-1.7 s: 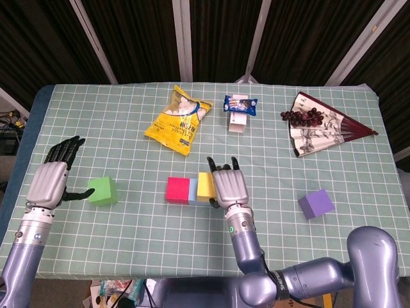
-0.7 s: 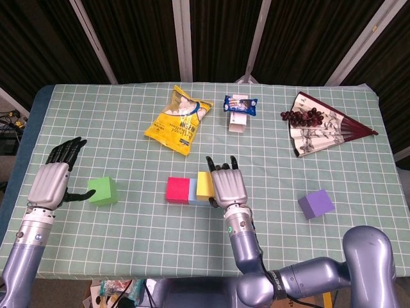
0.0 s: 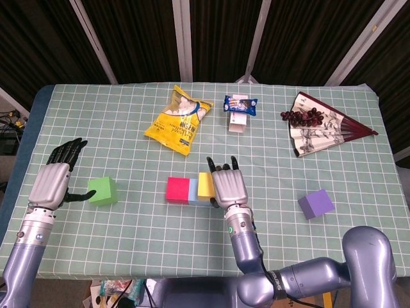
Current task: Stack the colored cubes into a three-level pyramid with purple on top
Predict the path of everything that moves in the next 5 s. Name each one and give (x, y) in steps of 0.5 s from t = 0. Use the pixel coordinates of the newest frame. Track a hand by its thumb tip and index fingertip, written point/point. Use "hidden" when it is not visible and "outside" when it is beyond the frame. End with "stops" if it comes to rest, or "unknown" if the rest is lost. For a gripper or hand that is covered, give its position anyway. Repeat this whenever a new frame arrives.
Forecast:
left robot hand: (96, 191)/(87, 141) (96, 192)/(88, 142) (96, 192)/(88, 142) (96, 192)/(88, 142) (96, 192)/(88, 142) (97, 194)/(91, 144) (102, 196)/(97, 147) (100, 200)/(93, 154) (101, 204)/(93, 160) (102, 205)/(95, 165) (104, 202)/(97, 164)
right robot hand: (211, 198)/(208, 157) (212, 199)/(209, 158) (213, 200)/(209, 160) (213, 203)/(208, 162) (220, 206)/(214, 162) (257, 204)/(255, 158) (308, 206)/(315, 160) (321, 206)/(331, 161) (320, 205)/(331, 160) stops

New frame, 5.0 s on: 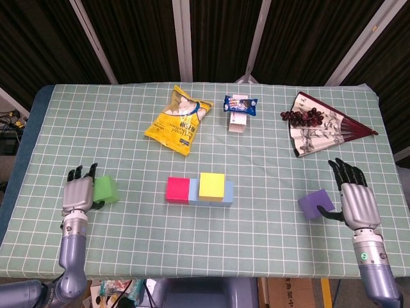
green cube: (104, 190) (122, 181) (142, 175) (159, 178) (172, 181) (179, 182) (182, 184) (184, 184) (187, 184) stops
left robot hand: (104, 202)/(97, 164) (120, 194)/(119, 153) (137, 187)/(144, 145) (155, 190)/(164, 149) (169, 192)/(178, 151) (176, 194)/(185, 152) (179, 195)/(189, 153) (181, 196)/(191, 153) (184, 196)/(194, 155) stops

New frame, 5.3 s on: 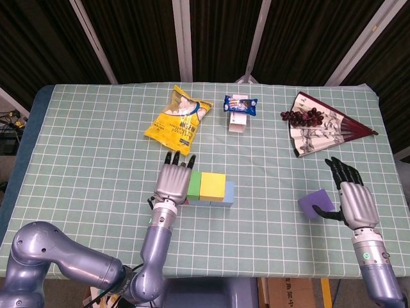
left robot hand: (185, 198)/(195, 155) (184, 198)/(194, 155) (185, 198)/(194, 155) (184, 198)/(193, 156) (186, 198)/(195, 156) (188, 200)/(197, 157) (189, 202)/(197, 157) (189, 202)/(198, 156) (182, 201)/(192, 153) (151, 199)/(157, 148) (125, 203)/(124, 153)
right robot hand: (313, 205)/(325, 159) (313, 206)/(325, 160) (312, 206)/(325, 160) (312, 206)/(324, 160) (312, 206)/(324, 160) (312, 206)/(324, 160) (312, 206)/(324, 160) (313, 206)/(325, 160) (315, 207)/(326, 162) (317, 214)/(325, 170) (308, 219)/(315, 176)

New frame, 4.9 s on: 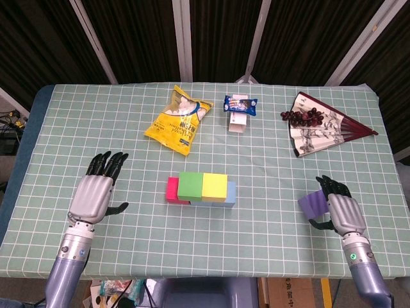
purple cube: (316, 204) (316, 204) (322, 203) (332, 202) (333, 202) (332, 201) (331, 201) (329, 198) (322, 189) (296, 176) (252, 180)
left robot hand: (127, 203)/(127, 154) (114, 199)/(110, 150) (111, 198)/(106, 148) (115, 200)/(110, 150) (114, 200)/(109, 150) stops
right robot hand: (309, 220)/(316, 177) (301, 214)/(308, 174) (316, 211)/(326, 173) (335, 210)/(348, 172) (336, 212)/(344, 173) (333, 213)/(338, 174) (330, 214)/(338, 175) (327, 209)/(336, 169) (321, 201)/(328, 157) (296, 190)/(297, 139) (255, 194)/(248, 142)

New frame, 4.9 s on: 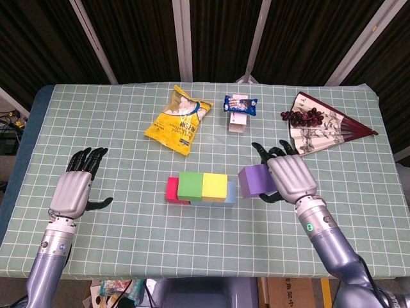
purple cube: (257, 181) (234, 174) (225, 175) (217, 177) (212, 178) (210, 178) (206, 180) stops
left robot hand: (112, 198)/(107, 149) (110, 198)/(103, 148) (106, 193)/(96, 142) (102, 190)/(91, 139) stops
right robot hand: (260, 195)/(252, 143) (236, 188)/(231, 137) (226, 189)/(224, 138) (217, 190)/(219, 140) (211, 192)/(216, 142) (210, 191)/(216, 142) (206, 194)/(211, 145) (203, 195)/(208, 146) stops

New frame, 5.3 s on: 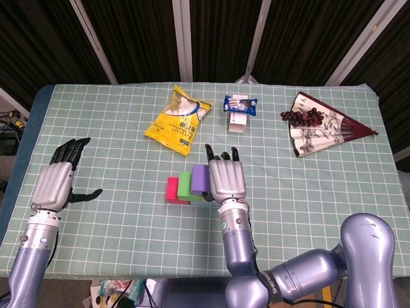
left robot hand: (102, 190)/(90, 139) (102, 190)/(90, 139) (102, 190)/(90, 138) (102, 190)/(89, 138) (101, 190)/(89, 138) (102, 190)/(90, 138) (102, 191)/(90, 139) (102, 191)/(91, 139) (104, 194)/(93, 141) (99, 199)/(89, 148) (90, 203)/(80, 155)
right robot hand: (203, 193)/(206, 144) (203, 194)/(206, 146) (202, 195)/(205, 147) (201, 195)/(204, 147) (201, 195)/(204, 147) (202, 195)/(205, 147) (202, 197)/(204, 149) (210, 200)/(210, 151) (242, 195)/(244, 146) (289, 197)/(299, 149) (332, 207)/(350, 161)

